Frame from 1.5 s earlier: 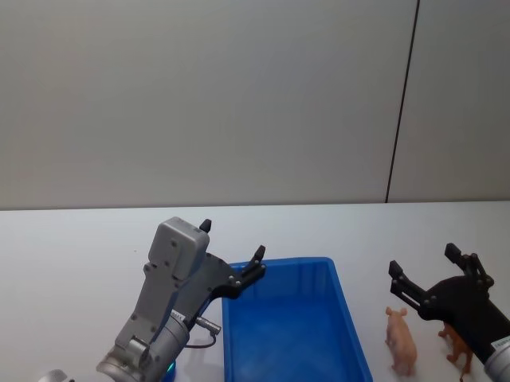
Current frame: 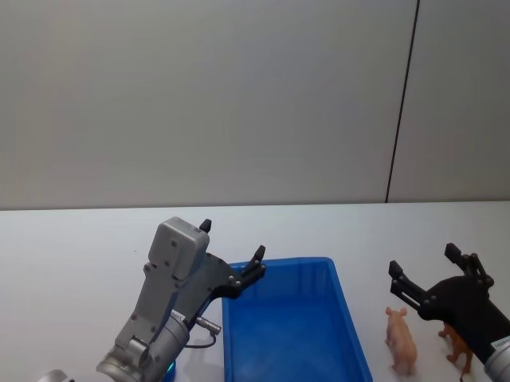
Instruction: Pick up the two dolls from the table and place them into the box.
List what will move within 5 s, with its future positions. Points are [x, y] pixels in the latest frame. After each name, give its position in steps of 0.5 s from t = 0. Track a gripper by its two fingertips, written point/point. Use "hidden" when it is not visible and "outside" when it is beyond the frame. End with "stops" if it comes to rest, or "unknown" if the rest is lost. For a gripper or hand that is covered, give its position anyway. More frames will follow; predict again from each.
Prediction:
brown toy lion: [457, 331] [457, 331] [457, 331] [457, 331] [457, 331] [457, 331] [456, 328] [448, 308] [422, 272] [363, 269] [286, 316]
robot's right gripper: [392, 266]/[445, 249] [392, 266]/[445, 249] [404, 266]/[458, 251] [426, 277]/[481, 266] [440, 302]/[495, 292] [447, 323]/[499, 316] [447, 340]/[475, 337] [445, 326]/[461, 324] [419, 285]/[435, 282] [362, 278]/[377, 273] [314, 287]/[339, 276]

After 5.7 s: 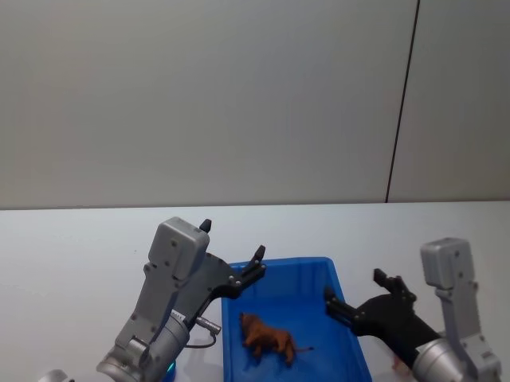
pink toy pig: [401, 341] [401, 341] [401, 341] [401, 341] [401, 338] [401, 321] [385, 288] [334, 290] [265, 354] [250, 369] [250, 369]
robot's right gripper: [326, 292]/[373, 274] [366, 297]/[416, 282] [384, 319]/[435, 305] [382, 343]/[432, 329] [386, 349]/[417, 340] [394, 337]/[413, 331] [379, 300]/[399, 293] [335, 282]/[354, 273] [307, 283]/[346, 265] [334, 281]/[383, 264] [373, 284]/[426, 270]

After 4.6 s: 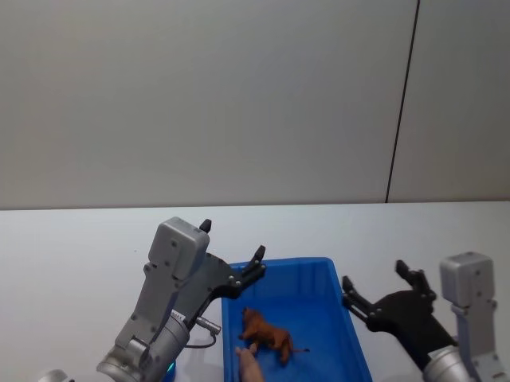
round blue toy: [159, 365] [159, 365] [159, 365] [159, 365] [159, 365] [159, 365] [157, 364] [156, 358] [176, 329] [209, 301] [228, 313]
robot's left gripper: [207, 224]/[258, 249] [206, 225]/[257, 250] [188, 236]/[239, 259] [162, 265]/[213, 284] [139, 304]/[190, 317] [126, 334]/[173, 343] [134, 348]/[158, 353] [145, 348]/[157, 350] [162, 318]/[170, 321] [211, 281]/[215, 283] [257, 253]/[279, 267]
robot's right gripper: [344, 281]/[394, 265] [377, 284]/[430, 272] [387, 285]/[442, 273] [390, 286]/[445, 274] stops

